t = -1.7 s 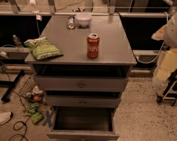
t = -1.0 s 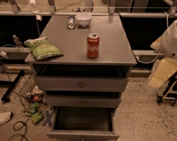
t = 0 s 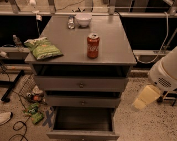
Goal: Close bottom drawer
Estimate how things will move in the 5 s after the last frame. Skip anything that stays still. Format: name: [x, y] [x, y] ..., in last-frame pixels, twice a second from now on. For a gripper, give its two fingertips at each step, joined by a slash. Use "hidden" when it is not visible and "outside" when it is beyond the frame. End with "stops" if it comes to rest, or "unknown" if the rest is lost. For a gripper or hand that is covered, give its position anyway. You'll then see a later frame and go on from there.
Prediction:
robot gripper with yellow fingers: [136, 110]/[133, 107] [115, 121]/[113, 118] [99, 130]/[97, 127] [90, 135]/[88, 132] [93, 137]/[91, 134] [95, 139]/[94, 137] [95, 140]/[94, 139] [95, 140]/[94, 140] [95, 140]/[93, 140] [94, 140]/[93, 140] [93, 140]/[92, 140]

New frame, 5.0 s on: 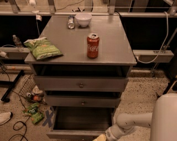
robot gripper with yellow fingers: [93, 140]/[92, 140] [93, 140]/[92, 140] [94, 140]/[93, 140] [97, 140]/[96, 140] [99, 140]/[98, 140] [99, 140]/[98, 140] [99, 140]/[98, 140] [100, 140]/[99, 140] [100, 140]/[100, 139] [101, 139]/[100, 138] [101, 138]/[100, 136]

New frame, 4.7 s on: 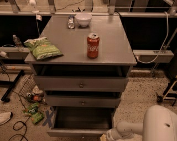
gray wooden drawer: [83, 123] [83, 122] [83, 121] [83, 120] [84, 117] [84, 114] [84, 113] [84, 112] [84, 111] [84, 111] [84, 110]
robot gripper with yellow fingers: [101, 139]/[101, 137] [101, 138]/[100, 136] [100, 136]/[100, 134] [100, 134]/[100, 132] [101, 129]/[101, 127] [102, 125]/[102, 123] [102, 123]/[102, 121] [103, 121]/[103, 119] [103, 120]/[103, 118] [103, 118]/[103, 116] [102, 117]/[102, 115]

